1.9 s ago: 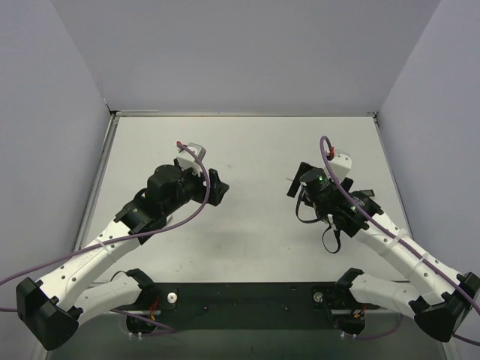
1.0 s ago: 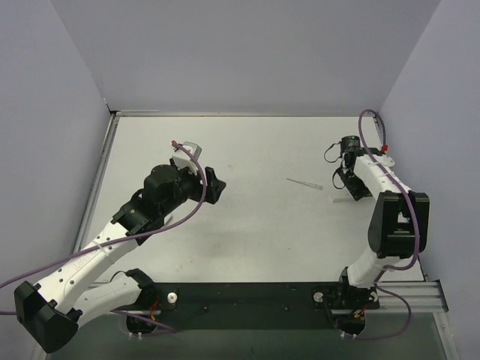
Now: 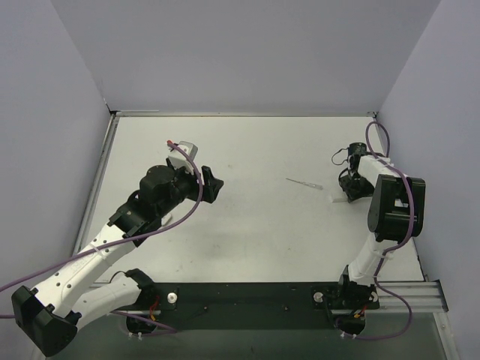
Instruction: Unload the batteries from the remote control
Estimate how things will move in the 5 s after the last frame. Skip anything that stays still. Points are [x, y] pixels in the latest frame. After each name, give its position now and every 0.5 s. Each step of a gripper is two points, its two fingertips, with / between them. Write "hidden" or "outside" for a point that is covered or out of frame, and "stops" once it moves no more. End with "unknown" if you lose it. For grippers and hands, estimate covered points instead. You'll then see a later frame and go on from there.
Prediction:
slim white remote control: [352, 196] [346, 174] [266, 186] [248, 198] [241, 202] [236, 205] [237, 202] [231, 202] [232, 204] [238, 203] [253, 211]
flat white battery cover: hidden hidden [263, 187] [247, 199] [240, 203] [236, 207] [237, 203] [227, 223] stops
robot's left gripper: [201, 174]/[222, 181] [201, 175]/[222, 181] [215, 174]/[231, 177] [237, 174]/[242, 178] [239, 178]/[241, 179] [229, 184]/[234, 182] [224, 188]/[230, 184] [221, 190]/[226, 186] [219, 192]/[224, 188] [229, 186]/[235, 183] [245, 192]/[252, 189]
robot's right gripper: [346, 192]/[351, 202] [330, 178]/[336, 184] [260, 192]/[264, 191] [244, 214]/[245, 210] [243, 214]/[245, 210] [238, 201]/[254, 195] [235, 204]/[248, 200] [239, 216]/[255, 210] [238, 213]/[254, 206] [246, 212]/[261, 206] [259, 213]/[274, 208]

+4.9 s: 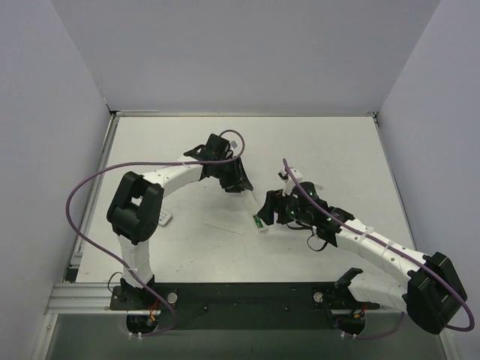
robot's left gripper: [245, 191]/[252, 188] [246, 193]/[253, 190] [250, 193]/[256, 190] [251, 192]/[258, 189] [242, 188]/[258, 184] [166, 173]/[181, 166] [143, 207]/[157, 199] [143, 212]/[159, 203] [138, 213]/[154, 203] [140, 217]/[155, 205] [141, 216]/[155, 204]
robot's right gripper: [259, 214]/[274, 209] [261, 213]/[277, 209] [264, 213]/[280, 209] [266, 212]/[281, 209] [267, 213]/[283, 209] [268, 214]/[287, 210] stops

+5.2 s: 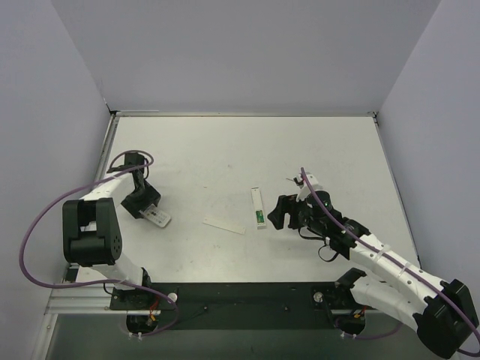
small white remote with grey back: [155, 214] [165, 214] [222, 203] [246, 210] [246, 212] [247, 214] [247, 213] [247, 214] [246, 217] stops
robot's left gripper: [142, 217]/[155, 206] [151, 216]/[161, 207] [225, 200]/[230, 195] [247, 206]/[248, 205] [249, 208]/[250, 207] [250, 208]/[251, 206] [250, 209]/[251, 207] [245, 206]/[251, 207] [241, 211]/[250, 212] [243, 216]/[253, 217] [246, 217]/[252, 217]
robot's right gripper: [269, 216]/[288, 211] [269, 215]/[288, 210] [269, 192]/[286, 195] [255, 185]/[265, 193] [251, 188]/[259, 194] [248, 191]/[254, 195] [251, 192]/[256, 196] [250, 194]/[256, 199] [250, 196]/[256, 202] [248, 198]/[255, 205] [248, 192]/[261, 205]

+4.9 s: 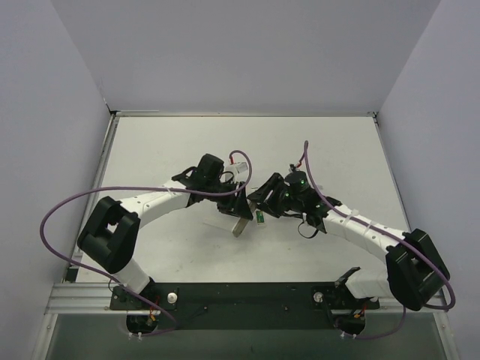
small white remote with grey back: [244, 219] [238, 203] [242, 191] [243, 195] [241, 201] [233, 211] [225, 222] [221, 225] [219, 229] stops
robot's left gripper: [246, 217]/[253, 217] [240, 199]/[243, 196] [245, 188]/[246, 187] [246, 185]/[248, 184] [246, 190]/[247, 189] [234, 195]/[236, 193] [227, 214]/[229, 212] [222, 216]/[224, 214] [220, 223]/[222, 221] stops
robot's right gripper: [249, 197]/[258, 205] [255, 195]/[264, 201] [234, 203]/[234, 205] [235, 209]/[235, 209] [234, 214]/[236, 214] [254, 217]/[265, 205] [240, 231]/[251, 217] [223, 232]/[232, 217] [218, 234]/[227, 219] [216, 239]/[224, 225] [215, 239]/[223, 225]

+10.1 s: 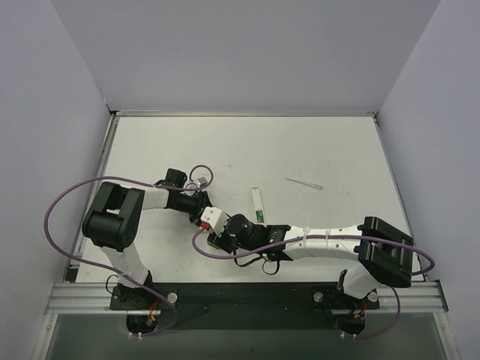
robot's right gripper: [216, 239]/[221, 228] [216, 238]/[221, 227] [218, 237]/[222, 226] [224, 234]/[230, 224] [222, 234]/[229, 220] [219, 243]/[226, 230] [220, 239]/[225, 229] [220, 239]/[225, 228] [220, 237]/[225, 226] [221, 239]/[226, 228] [220, 241]/[225, 230]

